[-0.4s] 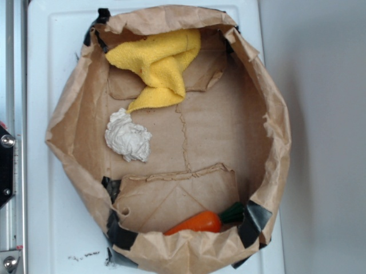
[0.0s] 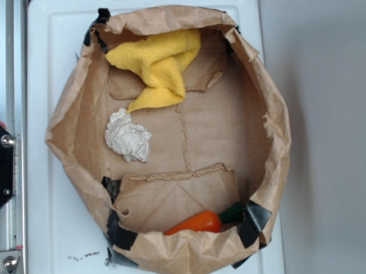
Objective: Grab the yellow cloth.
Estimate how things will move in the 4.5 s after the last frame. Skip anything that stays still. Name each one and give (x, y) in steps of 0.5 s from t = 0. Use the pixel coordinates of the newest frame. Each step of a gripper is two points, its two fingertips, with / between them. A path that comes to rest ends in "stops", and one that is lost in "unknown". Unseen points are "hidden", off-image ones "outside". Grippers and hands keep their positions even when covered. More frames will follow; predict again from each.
robot gripper: outside outside (132, 100)/(152, 166) (134, 91)/(166, 146) (142, 83)/(184, 126) (151, 78)/(190, 121) (146, 51)/(183, 97) (141, 44)/(181, 80) (157, 49)/(180, 68) (164, 60)/(175, 71)

